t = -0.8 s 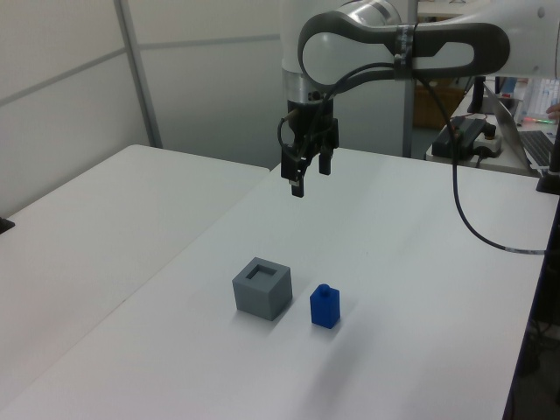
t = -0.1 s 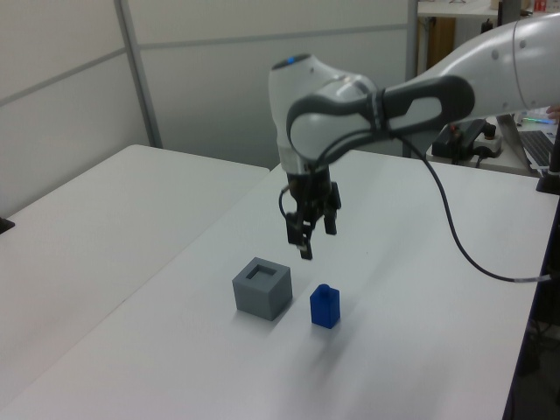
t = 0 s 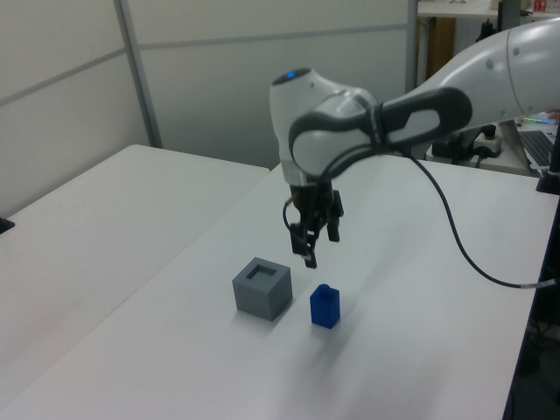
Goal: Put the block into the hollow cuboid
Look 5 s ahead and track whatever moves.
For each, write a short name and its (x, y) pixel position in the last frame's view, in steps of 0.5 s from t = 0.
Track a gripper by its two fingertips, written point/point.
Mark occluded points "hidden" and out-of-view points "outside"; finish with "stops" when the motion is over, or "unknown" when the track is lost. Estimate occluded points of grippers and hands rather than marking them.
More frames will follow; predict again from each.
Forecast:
blue block: (325, 306) (325, 306) (324, 308) (327, 266) (278, 238) (263, 254) (261, 256) (262, 259) (265, 261) (260, 265) (260, 265)
gripper: (335, 243)/(313, 267) (336, 283)/(318, 311) (330, 294)/(317, 316) (334, 258)/(325, 273) (284, 228)/(273, 241) (270, 243)/(258, 255) (269, 244)/(257, 256) (271, 248)/(258, 260) (273, 250)/(260, 262) (277, 241)/(255, 261) (304, 199)/(278, 221)

